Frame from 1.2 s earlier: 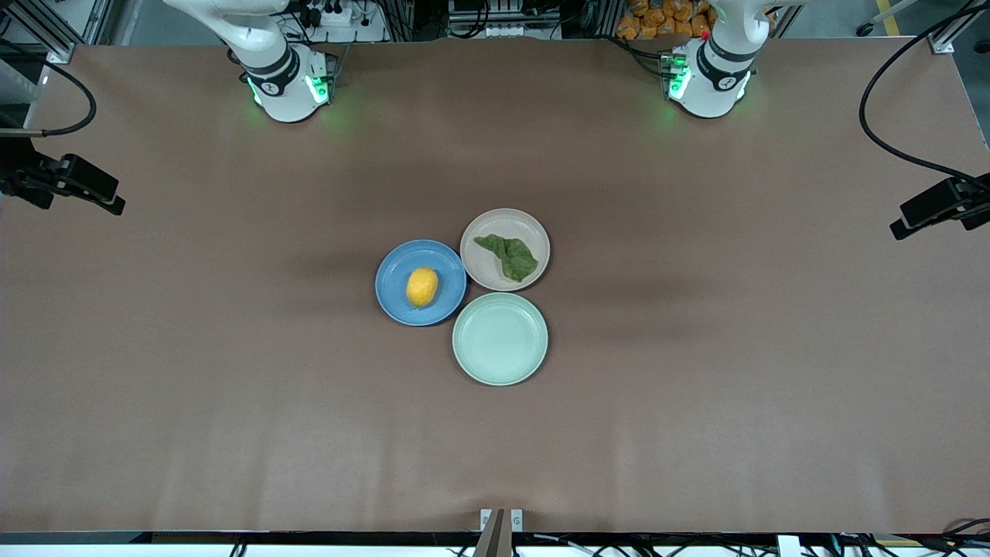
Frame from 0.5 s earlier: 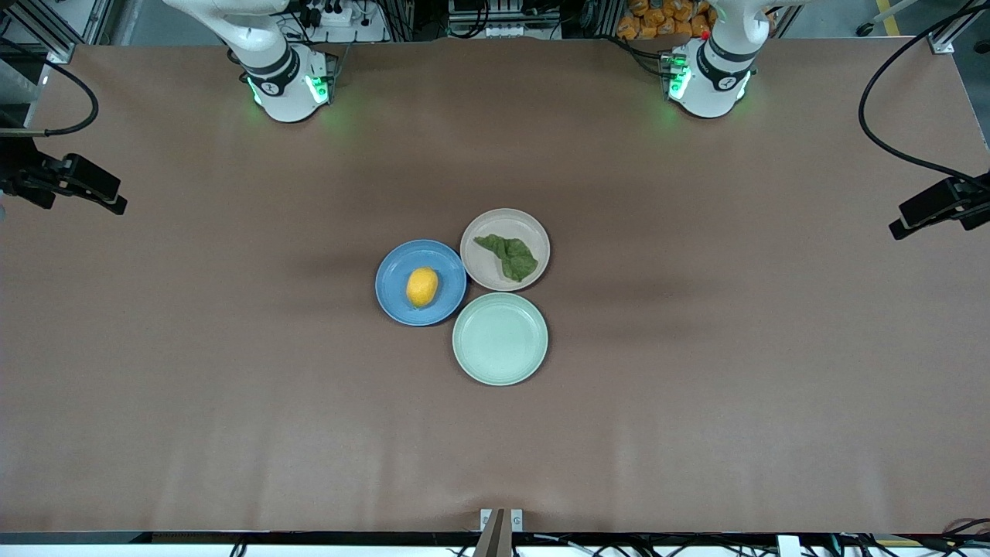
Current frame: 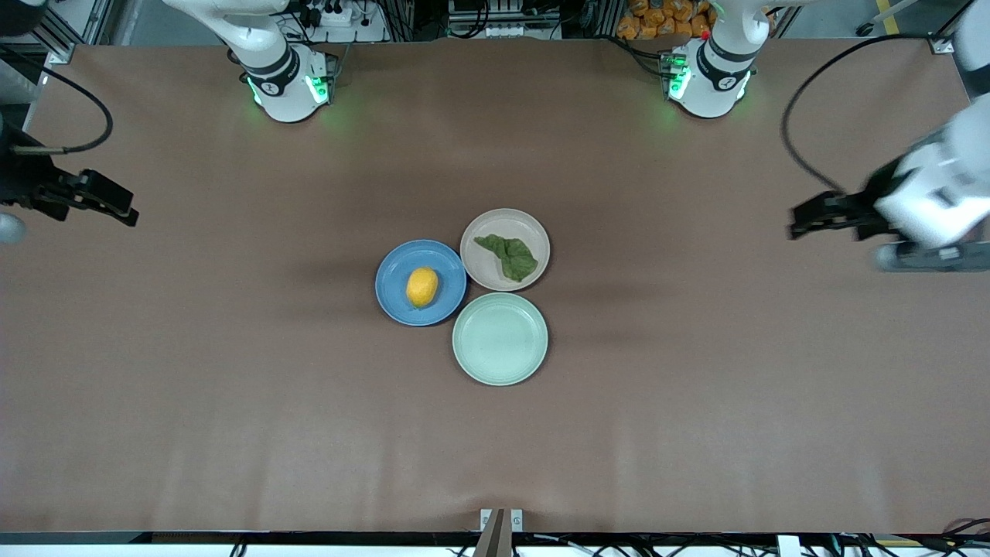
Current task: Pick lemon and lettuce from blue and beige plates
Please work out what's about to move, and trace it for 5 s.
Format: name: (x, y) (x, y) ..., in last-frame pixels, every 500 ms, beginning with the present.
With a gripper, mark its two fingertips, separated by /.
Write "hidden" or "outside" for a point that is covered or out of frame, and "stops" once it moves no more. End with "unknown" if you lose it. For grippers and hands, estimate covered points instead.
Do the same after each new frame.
yellow lemon: (422, 286) (422, 286) (422, 286) (422, 286) (422, 286) (422, 286) (422, 286) (422, 286) (418, 286) (385, 287) (326, 294)
green lettuce leaf: (509, 257) (509, 257) (509, 257) (509, 257) (509, 257) (507, 255) (509, 256) (526, 262) (602, 289) (672, 307) (691, 314)
robot's left gripper: (789, 234)/(849, 235) (644, 239)/(697, 245) (536, 251)/(581, 252) (493, 257)/(533, 251) (490, 260)/(528, 252) (493, 267)/(526, 259) (505, 265)/(511, 263) (528, 273)/(529, 273) (613, 302)/(614, 301) (695, 322)/(696, 321) (699, 325)/(718, 319)
robot's right gripper: (72, 216)/(135, 221) (108, 234)/(167, 239) (151, 238)/(208, 244) (240, 253)/(292, 259) (346, 273)/(390, 282) (384, 280)/(424, 291) (402, 278)/(440, 288) (413, 283)/(441, 289) (412, 284)/(438, 290) (375, 283)/(402, 289) (288, 284)/(318, 286)

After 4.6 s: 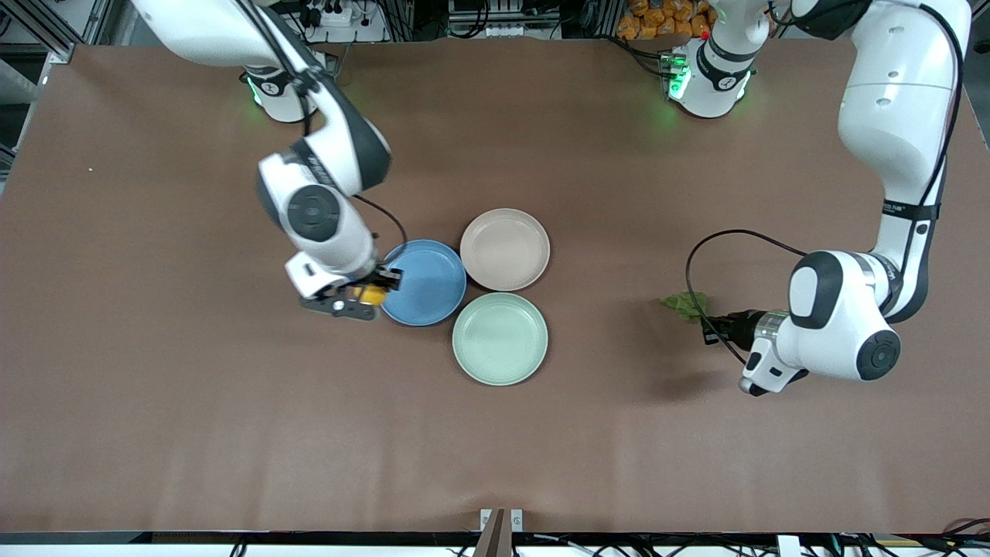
yellow lemon: (371, 288) (307, 297) (243, 305) (225, 315) (228, 324) (232, 329) stops
green lettuce leaf: (688, 309) (692, 316) (697, 323) stops
robot's left gripper: (704, 323)/(706, 322) (697, 328)/(723, 320) (715, 329)/(757, 318) (741, 301)/(795, 293) (783, 255)/(844, 246) (843, 231)/(903, 217) (843, 226)/(903, 211) (838, 222)/(899, 208) (839, 220)/(899, 206) (856, 225)/(917, 212) (866, 227)/(926, 213)
robot's right gripper: (356, 281)/(384, 286) (256, 293)/(287, 294) (211, 302)/(242, 301) (208, 312)/(237, 311) (213, 325)/(240, 324) (215, 326)/(241, 326) (223, 328)/(249, 327) (206, 327)/(247, 326) (159, 316)/(206, 315) (123, 298)/(177, 296) (93, 271)/(152, 268)

